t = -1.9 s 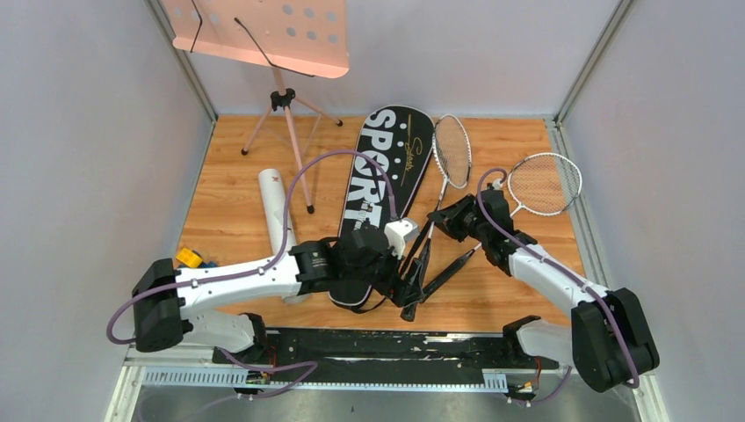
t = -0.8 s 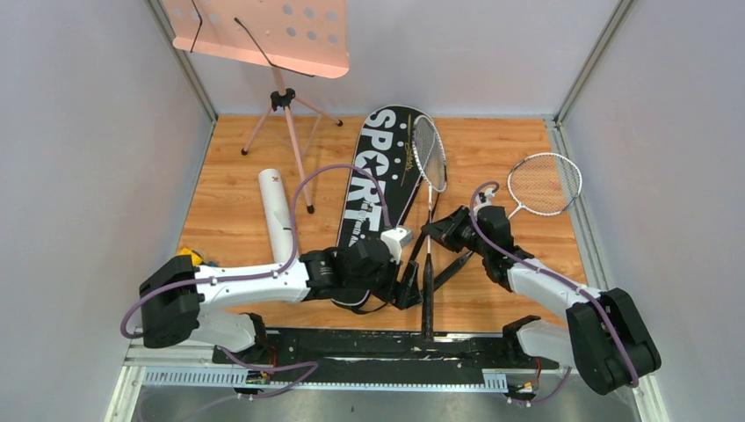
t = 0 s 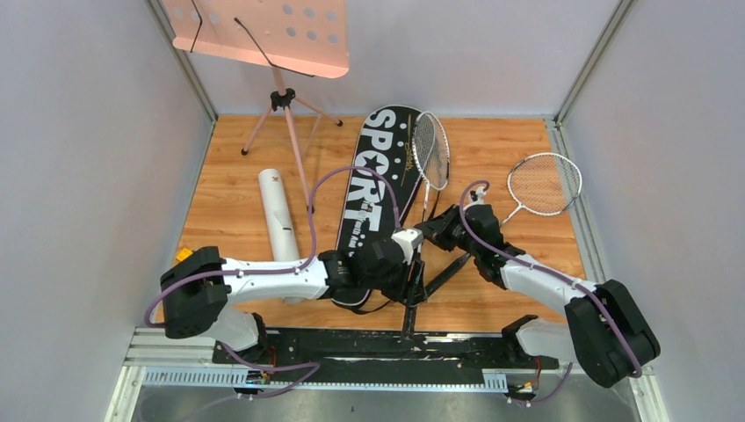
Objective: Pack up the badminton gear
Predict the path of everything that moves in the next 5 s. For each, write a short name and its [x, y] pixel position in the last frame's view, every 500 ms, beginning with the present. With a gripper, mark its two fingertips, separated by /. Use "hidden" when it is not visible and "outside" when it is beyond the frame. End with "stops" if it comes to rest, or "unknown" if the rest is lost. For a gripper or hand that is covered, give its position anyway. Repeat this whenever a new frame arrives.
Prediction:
white badminton racket: [425, 223] [450, 203] [447, 190] [441, 185] [459, 194] [464, 210] [460, 220] [456, 230] [452, 240] [451, 249] [442, 254]
robot's left gripper: [410, 290]/[426, 298] [422, 290]/[426, 292] [426, 281]/[430, 282] [427, 281]/[434, 283] [412, 283]/[433, 292] [387, 265]/[412, 277] [366, 257]/[389, 267] [378, 264]/[378, 264] [381, 259]/[382, 259] [380, 264]/[380, 264] [384, 260]/[384, 260]
robot's right gripper: [415, 226]/[417, 228] [413, 218]/[419, 222] [422, 228]/[424, 227] [422, 228]/[422, 228] [435, 224]/[436, 225] [447, 237]/[448, 238] [445, 253]/[446, 254] [432, 265]/[434, 267] [437, 263]/[438, 265] [438, 268]/[439, 270] [432, 273]/[433, 275]

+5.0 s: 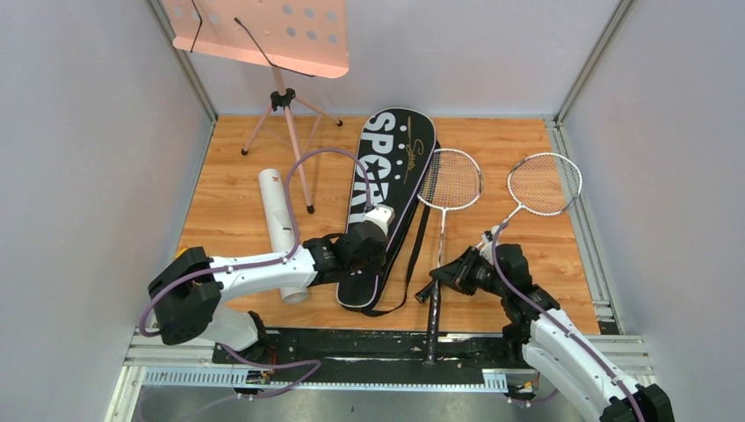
white badminton racket: [441, 254] [425, 264] [417, 246] hidden hidden hidden hidden hidden hidden hidden hidden
black SPORT racket bag: [385, 206] [388, 208] [391, 213] [397, 216] [399, 216] [401, 212] [393, 208] [387, 211] stops
robot's left gripper: [384, 260]/[384, 260] [387, 260]/[387, 260] [392, 269]/[392, 269] [397, 274]/[397, 274] [397, 267]/[397, 267] [390, 261]/[390, 261] [378, 261]/[379, 261] [364, 253]/[384, 255] [384, 252]/[407, 265] [415, 276]/[436, 296] [418, 280]/[438, 300]
robot's right gripper: [430, 274]/[432, 275] [420, 287]/[421, 288] [411, 263]/[412, 264] [402, 232]/[404, 233] [393, 227]/[395, 229] [384, 222]/[385, 223] [373, 215]/[383, 221] [390, 224]/[403, 232] [435, 241]/[446, 255] [453, 251]/[463, 266] [460, 253]/[470, 268]

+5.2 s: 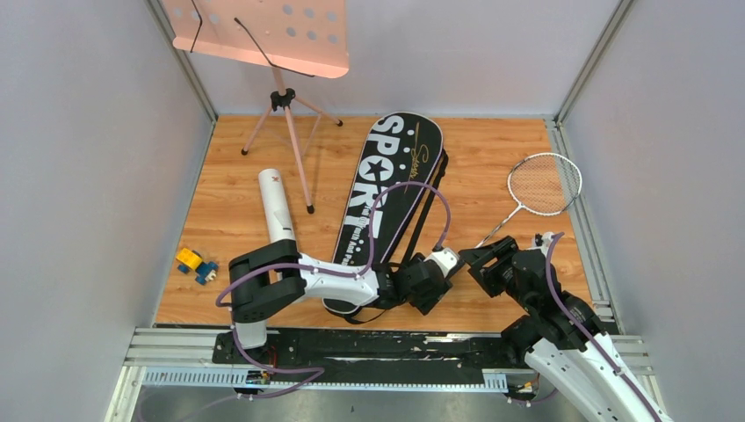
white badminton racket: [501, 226] [484, 223] [475, 218] [476, 218] [477, 217] [473, 218] [459, 236] [451, 249] [454, 251] [454, 259] [446, 264]
robot's left gripper: [417, 283]/[434, 300] [416, 293]/[417, 293] [410, 292]/[415, 294] [411, 295]/[417, 298] [412, 297]/[418, 300] [399, 280]/[421, 293] [366, 262]/[391, 276] [359, 267]/[381, 283] [376, 270]/[376, 270] [389, 263]/[389, 263] [391, 261]/[391, 261]
robot's right gripper: [461, 253]/[470, 268] [455, 256]/[466, 272] [444, 248]/[455, 261] [445, 240]/[452, 252] [448, 241]/[449, 243] [449, 243]/[451, 244] [438, 266]/[439, 268] [438, 273]/[439, 274] [441, 274]/[442, 276] [441, 279]/[443, 281] [437, 286]/[438, 288]

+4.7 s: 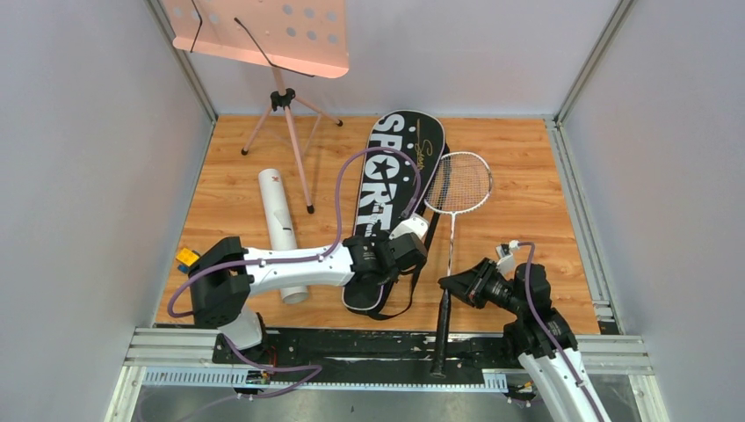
white badminton racket: [449, 261] [444, 267] [437, 274] [432, 278] [432, 269] [432, 255] hidden hidden hidden hidden hidden
black SPORT racket bag: [392, 211] [392, 211] [383, 215] [386, 215] [396, 222] [409, 226] [421, 227] [420, 223] [411, 227] [408, 230] [407, 232]
robot's left gripper: [390, 261]/[390, 261] [391, 264]/[391, 264] [389, 263]/[389, 263] [393, 263]/[393, 263] [405, 275]/[405, 275] [410, 286]/[410, 286] [415, 289]/[415, 289] [415, 275]/[415, 275] [401, 284]/[404, 285] [392, 282]/[407, 292] [376, 295]/[393, 309]
robot's right gripper: [439, 282]/[440, 284] [434, 289]/[434, 291] [430, 300]/[431, 301] [429, 308]/[430, 309] [428, 289]/[429, 290] [423, 267]/[424, 269] [422, 246]/[424, 248] [410, 236]/[411, 238] [414, 222]/[422, 230] [431, 223]/[444, 235] [421, 242]/[437, 254]

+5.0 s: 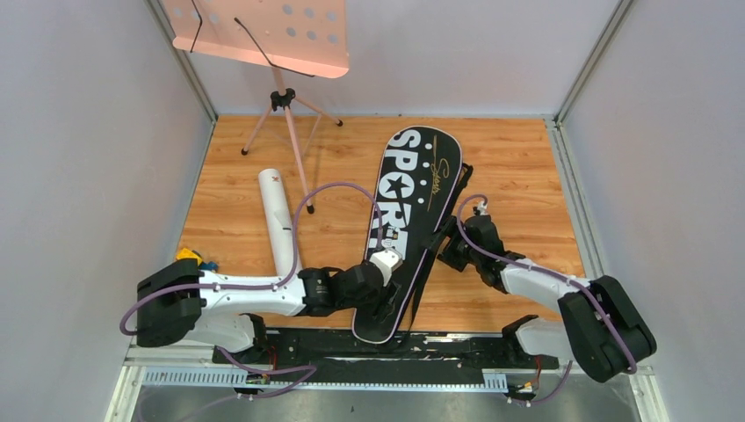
black SPORT racket bag: [407, 232] [407, 232] [407, 235] [409, 241] [405, 246] [400, 247] stops
robot's left gripper: [376, 295]/[393, 309] [378, 294]/[397, 313] [382, 283]/[405, 308] [389, 287]/[391, 289] [382, 287]/[382, 287] [370, 288]/[370, 288] stops
robot's right gripper: [421, 242]/[437, 255] [419, 239]/[427, 246] [415, 233]/[416, 233] [416, 242]/[416, 242] [428, 225]/[439, 227] [454, 218]/[468, 220] [448, 222]/[463, 229] [448, 225]/[462, 232] [451, 229]/[453, 230] [450, 219]/[450, 219] [433, 199]/[434, 200]

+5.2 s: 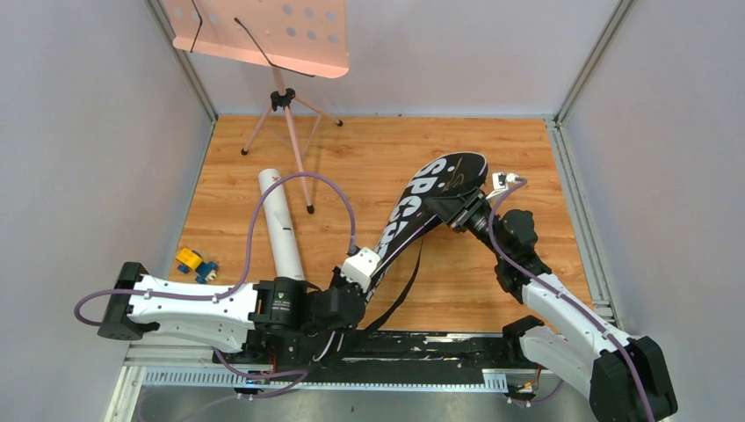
black SPORT racket bag: [396, 248] [393, 249] [384, 248] [375, 249] [375, 249] [376, 251] [372, 251] [370, 252] [366, 250] [355, 248] [356, 248]
robot's left gripper: [366, 291]/[366, 291] [366, 291]/[366, 291] [360, 289]/[360, 289] [352, 286]/[352, 286] [352, 287]/[352, 287] [354, 289]/[354, 289] [346, 288]/[346, 288] [343, 288]/[343, 288] [339, 286]/[339, 286] stops
robot's right gripper: [426, 199]/[427, 200] [415, 189]/[417, 193] [393, 188]/[405, 194] [412, 191]/[428, 190] [450, 220]/[470, 210] [466, 210]/[483, 200] [464, 194]/[477, 184] [462, 186]/[463, 185] [461, 189]/[466, 184] [460, 196]/[473, 184] [453, 188]/[462, 177]

